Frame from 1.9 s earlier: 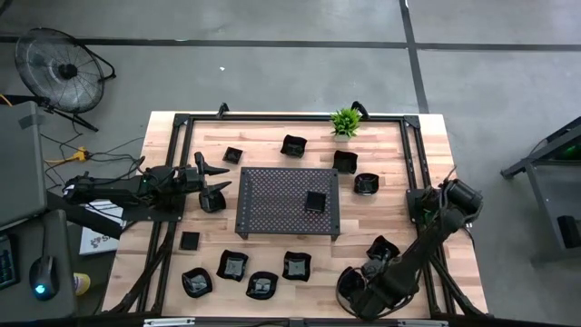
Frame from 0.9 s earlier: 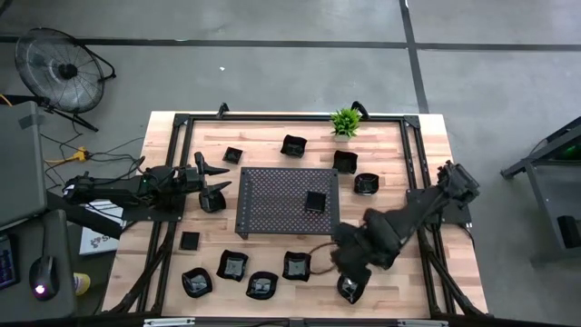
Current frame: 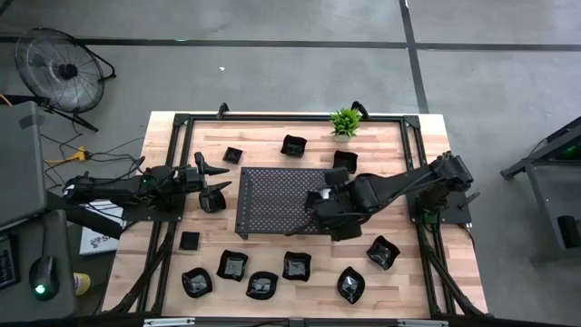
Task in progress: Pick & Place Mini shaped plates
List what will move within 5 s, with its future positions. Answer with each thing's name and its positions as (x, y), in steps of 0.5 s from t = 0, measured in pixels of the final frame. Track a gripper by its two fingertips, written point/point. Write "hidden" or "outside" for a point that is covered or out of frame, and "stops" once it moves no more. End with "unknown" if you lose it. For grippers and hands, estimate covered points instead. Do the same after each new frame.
robot's right gripper: (335, 201)/(334, 201) (329, 196)/(329, 196) (331, 196)/(331, 196) (325, 197)/(324, 197) (323, 202)/(323, 202) (323, 202)/(322, 201) (324, 203)/(323, 203) (324, 204)/(323, 204) (324, 203)/(323, 202) stops

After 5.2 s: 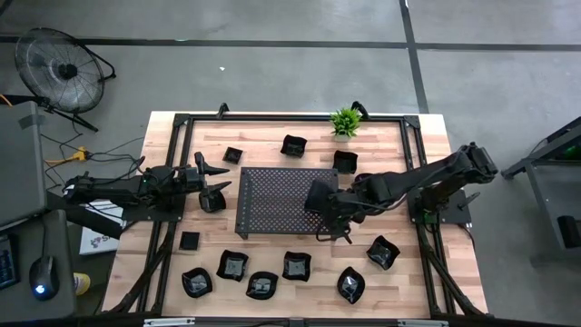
robot's right gripper: (326, 203)/(319, 200) (332, 201)/(326, 196) (347, 203)/(343, 195) (351, 203)/(352, 195) (364, 181)/(371, 177) (380, 172)/(388, 169) (374, 185)/(382, 184) (374, 185)/(382, 186) (375, 181)/(382, 181) stops

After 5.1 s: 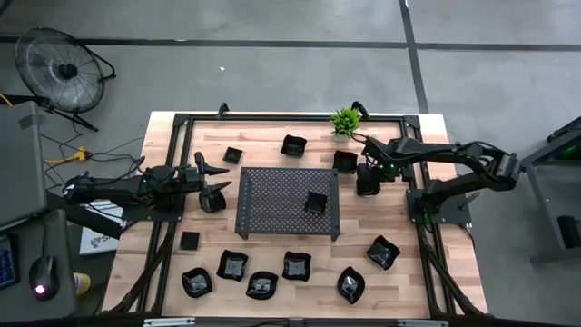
black leaf-shaped dish: (368, 185) (368, 184) (369, 183) (366, 174) (360, 167) (340, 164) (316, 165) (295, 176) (288, 185) (286, 190) (285, 191)
robot's right gripper: (376, 181)/(378, 181) (376, 180)/(376, 180) (379, 177)/(379, 177) (378, 171)/(378, 171) (374, 159)/(374, 159) (356, 151)/(356, 151) (327, 154)/(327, 154) (302, 165)/(302, 165) (300, 176)/(300, 176) (297, 182)/(297, 182) (297, 183)/(297, 183)

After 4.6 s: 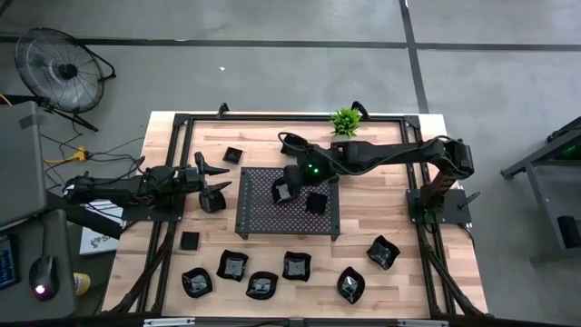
robot's right gripper: (296, 182)/(296, 182) (297, 183)/(297, 183) (295, 183)/(298, 183) (307, 187)/(313, 185) (339, 222)/(345, 218) (363, 259)/(368, 255) (358, 273)/(362, 269) (355, 271)/(358, 266) (352, 275)/(356, 270) stops

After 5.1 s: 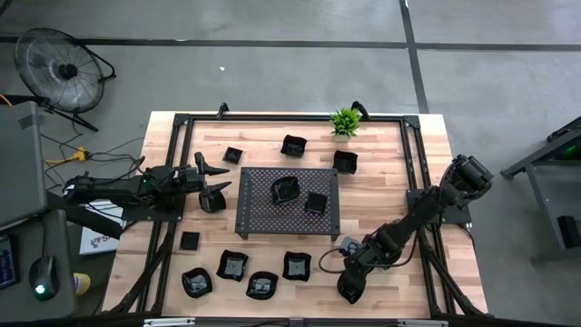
black leaf-shaped dish: (351, 286) (351, 287) (350, 288) (349, 289) (348, 290) (347, 291) (346, 293) (336, 283) (319, 266) (302, 244) (291, 206)
robot's right gripper: (352, 276)/(354, 271) (353, 276)/(354, 274) (353, 275)/(353, 275) (351, 277)/(351, 275) (349, 280)/(351, 274) (348, 279)/(350, 276) (349, 280)/(349, 279) (346, 278)/(346, 278) (331, 265)/(331, 265) (313, 232)/(313, 232) (305, 196)/(305, 196)

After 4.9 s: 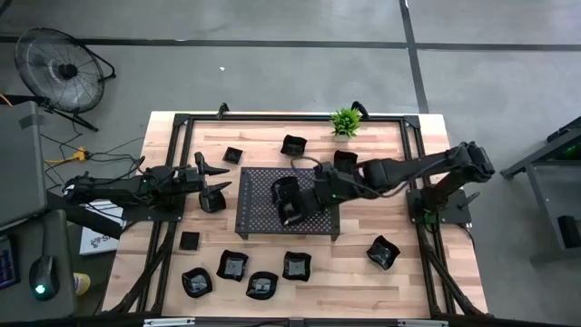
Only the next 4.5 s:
black leaf-shaped dish: (292, 210) (287, 192) stops
robot's right gripper: (305, 202)/(305, 202) (302, 186)/(302, 186) (300, 182)/(300, 182) (297, 181)/(297, 181) (296, 182)/(296, 182) (296, 181)/(297, 181) (295, 181)/(298, 181) (295, 181)/(300, 179) (305, 178)/(311, 177) (342, 177)/(348, 176)

